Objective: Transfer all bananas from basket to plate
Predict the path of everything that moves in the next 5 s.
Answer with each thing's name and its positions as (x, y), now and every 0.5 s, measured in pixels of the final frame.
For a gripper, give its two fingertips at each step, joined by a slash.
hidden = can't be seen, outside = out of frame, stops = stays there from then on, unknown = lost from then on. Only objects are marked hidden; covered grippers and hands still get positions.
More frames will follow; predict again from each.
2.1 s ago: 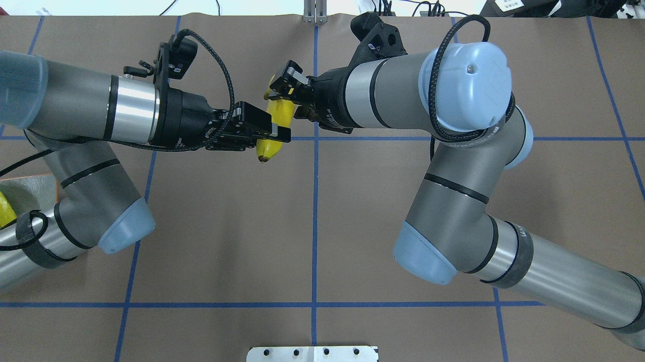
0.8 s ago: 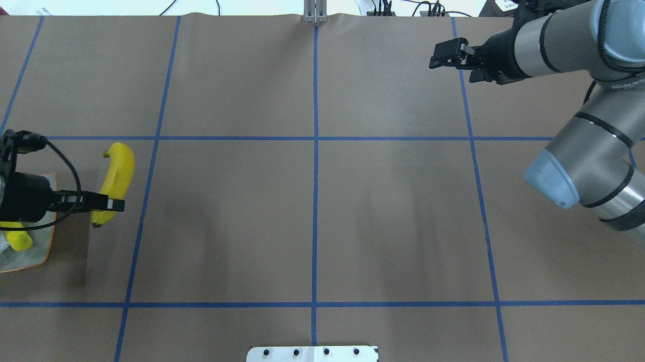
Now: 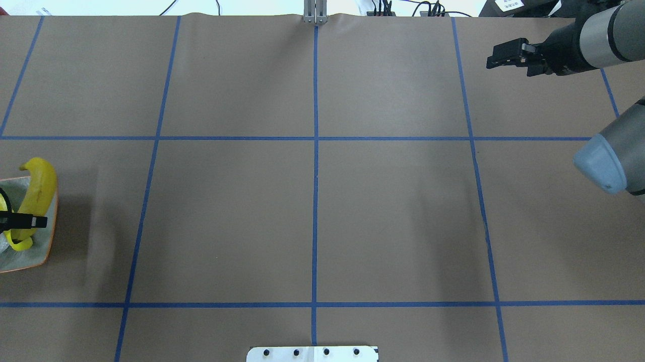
yellow banana: (35, 199) (8, 188) (20, 206) (25, 214) stops
robot's left gripper: (33, 221)/(46, 222) (1, 209)/(15, 211) outside/(25, 215) outside/(33, 213) (9, 194)/(41, 199) (16, 188)/(47, 193) (18, 185)/(49, 191) (19, 185)/(50, 191) (24, 181)/(55, 188) (27, 179)/(57, 186) (28, 178)/(58, 185)
robot's right gripper: (488, 65)/(525, 72) (490, 67)/(527, 74) (492, 68)/(529, 75) (514, 66)/(551, 71) (598, 102)/(637, 98) outside outside outside outside outside outside

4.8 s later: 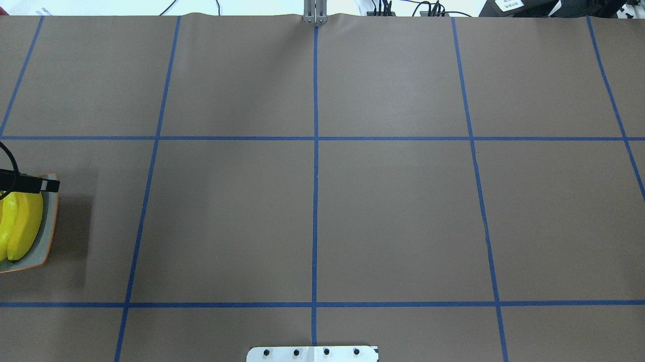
yellow banana: hidden hidden hidden hidden hidden (487, 41) (385, 65) (318, 100) (292, 123) (283, 134) (273, 141)
robot's left gripper: (27, 179)/(58, 186) (29, 178)/(59, 185) (36, 174)/(66, 179) (92, 136)/(121, 130) (152, 115)/(179, 105) (209, 117)/(237, 108) (235, 126)/(265, 117) (258, 148)/(288, 142) (262, 153)/(293, 147) (273, 153)/(292, 150) (274, 156)/(286, 154)
robot's right gripper: outside outside outside outside (582, 18)/(598, 24) (475, 24)/(489, 34) (378, 51)/(393, 64) (306, 84)/(321, 99) (286, 107)/(302, 122) (276, 117)/(293, 132) (268, 99)/(299, 124)

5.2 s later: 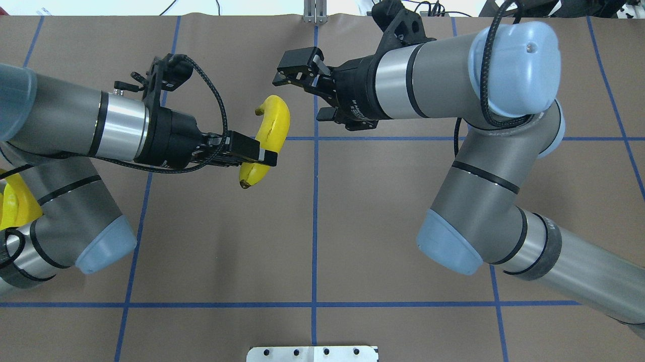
yellow banana: (268, 141) (186, 156) (102, 178) (32, 190) (14, 208) (13, 217) stops
robot's left gripper: (261, 161)/(273, 159) (183, 174)/(194, 173) (100, 200)/(111, 202) (14, 213)/(28, 218) outside/(9, 219) outside/(18, 217) outside outside outside outside outside
robot's right gripper: (281, 80)/(318, 111) (375, 61)/(413, 81) (475, 67)/(516, 72) (544, 72)/(585, 69) (553, 71)/(594, 68) (554, 71)/(595, 68) (577, 81)/(618, 77) outside outside outside outside

